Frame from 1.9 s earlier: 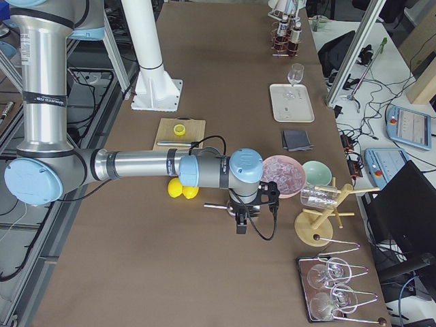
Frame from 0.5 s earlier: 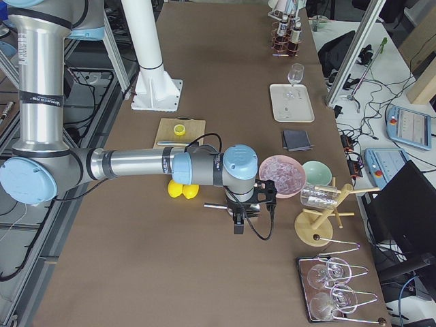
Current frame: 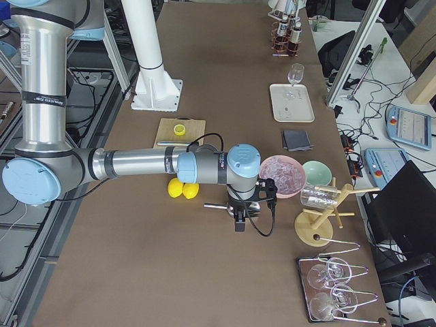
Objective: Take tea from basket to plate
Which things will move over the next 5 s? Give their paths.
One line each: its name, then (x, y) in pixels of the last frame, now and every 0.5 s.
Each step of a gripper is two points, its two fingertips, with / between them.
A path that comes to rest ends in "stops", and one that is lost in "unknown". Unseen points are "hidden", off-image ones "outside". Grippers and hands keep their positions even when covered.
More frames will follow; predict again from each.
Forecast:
robot's left gripper: outside outside outside outside outside outside outside outside outside/(286, 1) (293, 2)/(288, 2) (292, 1)/(288, 1)

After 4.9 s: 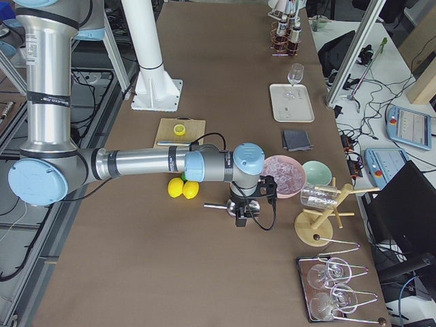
copper wire basket: (285, 36) (282, 31) (277, 24) (272, 20) (269, 21) (261, 28) (247, 42) (234, 56) (229, 62) (226, 66) (224, 70)
tea bottle with white cap: (294, 39) (291, 34) (285, 28) (280, 25) (277, 26) (269, 33) (255, 47) (242, 62) (238, 67) (235, 71) (234, 75)
tea bottle with white cap: (281, 33) (277, 27) (272, 20) (267, 16) (263, 18) (255, 24) (242, 38) (228, 52) (223, 58) (220, 62) (218, 65)
tea bottle with white cap: (290, 30) (286, 25) (282, 18) (277, 13) (275, 14) (268, 20) (256, 34) (244, 48) (239, 53) (236, 55) (235, 58)
robot's left gripper: (292, 2)/(288, 2) outside outside outside outside outside (259, 4)/(255, 5) (242, 19)/(238, 20) (233, 27)/(229, 28) (232, 28)/(228, 29) (230, 35)/(226, 35)
robot's right gripper: (236, 200)/(238, 223) (237, 199)/(239, 222) (238, 199)/(240, 221) (238, 199)/(241, 222) (239, 199)/(241, 222) (239, 199)/(241, 223) (238, 200)/(241, 223) (238, 200)/(241, 223) (240, 197)/(243, 220) (254, 178)/(261, 200) (263, 155)/(278, 171)

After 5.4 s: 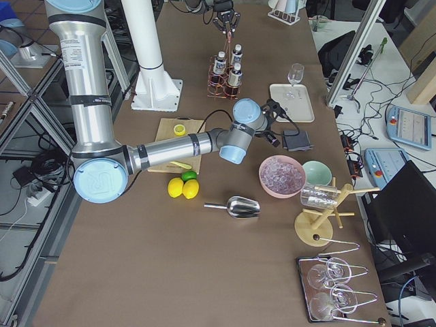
robot's right gripper: (261, 130)/(275, 144) (256, 98)/(267, 113) (244, 91)/(256, 104) (242, 81)/(255, 92) (241, 75)/(254, 85) (239, 66)/(252, 75) (232, 66)/(246, 75) (227, 67)/(240, 76) (230, 70)/(240, 76) (236, 69)/(245, 75) (236, 71)/(245, 77)

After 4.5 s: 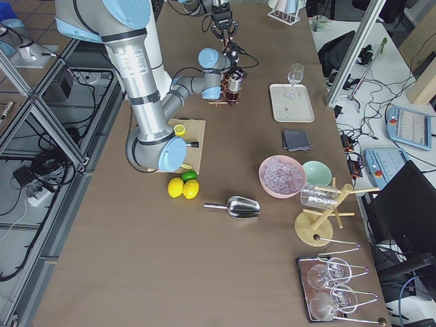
copper wire basket: (223, 82) (223, 82) (223, 82) (223, 82) (223, 82) (223, 82) (225, 82) (227, 81) (234, 73) (243, 61) (253, 48)
tea bottle with white cap: (234, 87) (234, 87) (234, 87) (233, 84) (239, 77) (251, 67) (271, 73) (298, 90) (304, 96) (301, 98) (298, 99)
tea bottle with white cap: (217, 78) (217, 78) (217, 78) (217, 78) (217, 78) (217, 78) (219, 77) (221, 77) (228, 68) (237, 57) (247, 44)
tea bottle with white cap: (232, 70) (232, 70) (232, 70) (232, 70) (232, 70) (232, 70) (234, 70) (237, 70) (244, 63) (253, 51) (263, 39)
robot's left gripper: (229, 47)/(225, 48) (229, 47)/(224, 48) (228, 48)/(224, 49) (228, 48)/(224, 49) (228, 48)/(224, 49) (228, 48)/(224, 49) (228, 48)/(224, 49) (230, 46)/(226, 47) (239, 37)/(234, 39) (249, 25)/(245, 26) (263, 8)/(259, 10)
robot's right gripper: (236, 69)/(245, 75) (236, 71)/(245, 77) (237, 72)/(242, 75) (237, 67)/(242, 70) (242, 58)/(246, 61) (254, 42)/(259, 47) (281, 53)/(285, 58) (309, 70)/(313, 75) (314, 79)/(318, 83) (311, 80)/(314, 83) (304, 80)/(307, 84)

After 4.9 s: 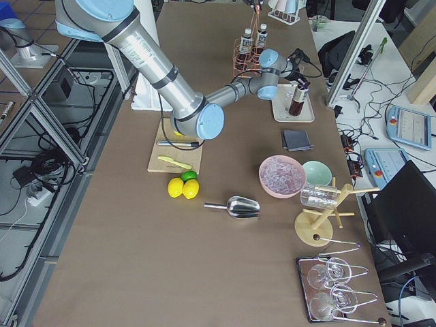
copper wire basket: (250, 52) (264, 35) (277, 19) (287, 8) (287, 9) (285, 14) (283, 20) (283, 24) (282, 27) stops
tea bottle with white cap: (244, 48) (257, 32) (271, 16) (281, 5) hidden hidden hidden (277, 21) (277, 24) (276, 27) (276, 27)
tea bottle with white cap: (260, 43) (272, 28) (284, 14) (293, 4) (292, 6) (291, 10) (290, 14) (289, 18) (289, 21) (288, 25) (288, 25)
robot's left gripper: (258, 14)/(254, 15) outside outside outside outside outside outside outside outside outside outside
robot's right gripper: (305, 81)/(309, 84) (301, 76)/(307, 83) (300, 68)/(309, 79) (304, 61)/(313, 73) (297, 76)/(303, 88) (287, 122)/(291, 137) (264, 163)/(266, 183) (245, 188)/(244, 210) (238, 204)/(235, 227) (237, 210)/(232, 234) (236, 212)/(231, 236)

